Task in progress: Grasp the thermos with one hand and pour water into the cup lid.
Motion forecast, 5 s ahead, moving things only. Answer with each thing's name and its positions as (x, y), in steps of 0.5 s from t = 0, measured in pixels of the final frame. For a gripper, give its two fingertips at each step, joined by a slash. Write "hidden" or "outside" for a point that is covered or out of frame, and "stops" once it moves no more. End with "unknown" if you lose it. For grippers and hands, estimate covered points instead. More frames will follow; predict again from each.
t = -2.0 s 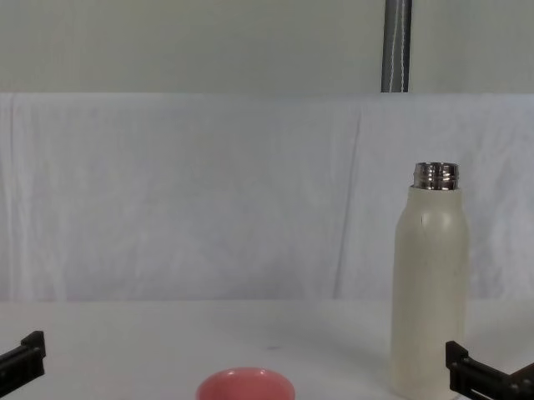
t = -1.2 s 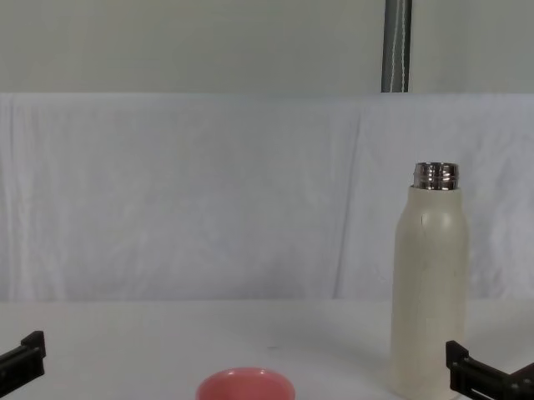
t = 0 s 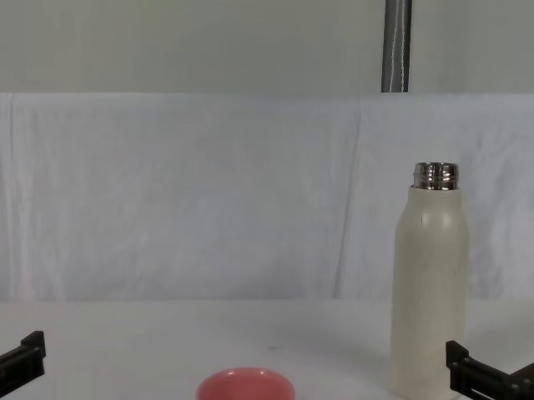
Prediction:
robot's right gripper: (448, 342)/outside (448, 342)/outside (448, 342)/outside (448, 342)/outside (447, 327)/(531, 315) (438, 304)/(511, 302) (428, 298)/(495, 295) (410, 305)/(473, 302) (409, 306)/(472, 304) (408, 304)/(469, 302) (404, 306)/(464, 304)

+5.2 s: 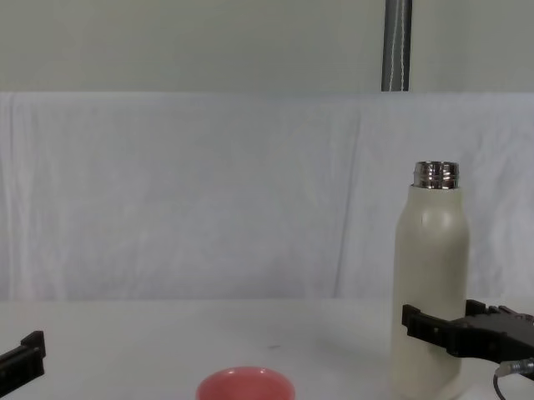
cream thermos bottle: (431, 288) (431, 285) (427, 284) (422, 284) (421, 284) (421, 284) (425, 276) (438, 258) (452, 259) (465, 273) (451, 286)
robot's right gripper: (403, 307)/(463, 305) (399, 304)/(458, 302) (385, 304)/(443, 303) (379, 305)/(436, 303) (380, 305)/(435, 303) (380, 305)/(435, 303) (379, 302)/(434, 300) (396, 277)/(453, 272) (412, 287)/(472, 263) (434, 307)/(497, 275) (431, 329)/(489, 276)

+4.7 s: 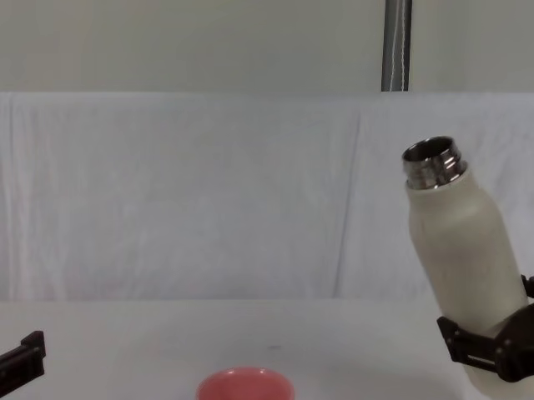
cream thermos bottle: (470, 279) (438, 291) (407, 303) (391, 312) (379, 317) (369, 315) (354, 311) (352, 314) (352, 320) (355, 323) (357, 322)
robot's right gripper: (439, 318)/(502, 278) (422, 341)/(473, 278) (411, 349)/(450, 277) (404, 351)/(436, 275) (392, 354)/(416, 277) (384, 349)/(405, 273) (370, 342)/(389, 266) (369, 342)/(387, 266) (371, 346)/(387, 269) (375, 348)/(390, 270) (378, 347)/(392, 269)

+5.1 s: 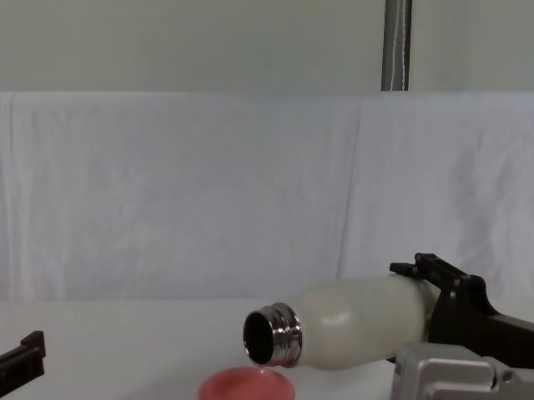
cream thermos bottle: (357, 322) (358, 321) (360, 318) (361, 315) (359, 314) (359, 313) (358, 314) (356, 314) (355, 314) (356, 310) (357, 309)
robot's right gripper: (378, 345)/(391, 267) (378, 343)/(391, 265) (381, 340)/(393, 263) (382, 336)/(393, 259) (380, 334)/(390, 257) (379, 332)/(389, 255) (378, 332)/(387, 255) (376, 333)/(385, 256) (377, 332)/(386, 255) (378, 328)/(386, 251) (378, 328)/(386, 251)

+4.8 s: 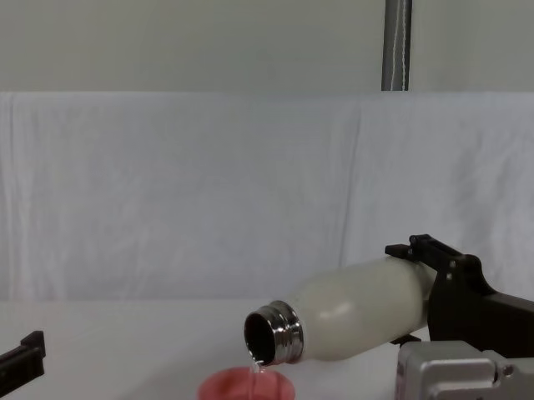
cream thermos bottle: (357, 308) (356, 309) (355, 311) (355, 312) (355, 312) (353, 315) (352, 318) (351, 322) (353, 318) (356, 296) (386, 225)
robot's right gripper: (378, 327)/(387, 250) (377, 330)/(386, 253) (377, 331)/(386, 254) (376, 329)/(385, 253) (376, 331)/(384, 254) (375, 333)/(383, 256) (375, 337)/(382, 259) (374, 339)/(381, 262) (374, 337)/(382, 260) (372, 326)/(388, 249) (378, 275)/(424, 214)

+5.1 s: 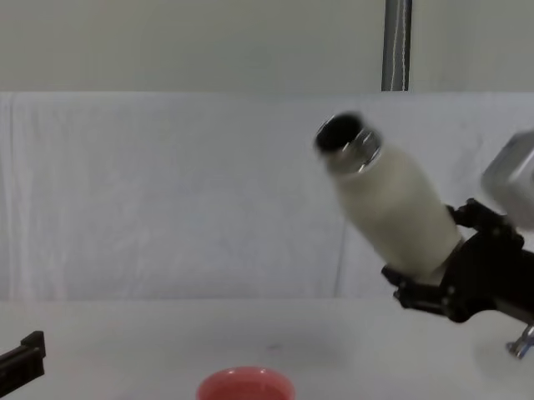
cream thermos bottle: (394, 208) (434, 196) (438, 218) (439, 236) (440, 254) (438, 268) (435, 276) (431, 283) (429, 286) (427, 289) (427, 291)
robot's right gripper: (385, 262)/(435, 208) (397, 235)/(454, 211) (393, 254)/(447, 242) (392, 269)/(444, 262) (396, 282)/(448, 275) (398, 302)/(451, 295) (397, 304)/(450, 297) (389, 308)/(441, 301) (388, 311)/(440, 303) (387, 314)/(439, 305) (387, 317)/(439, 308)

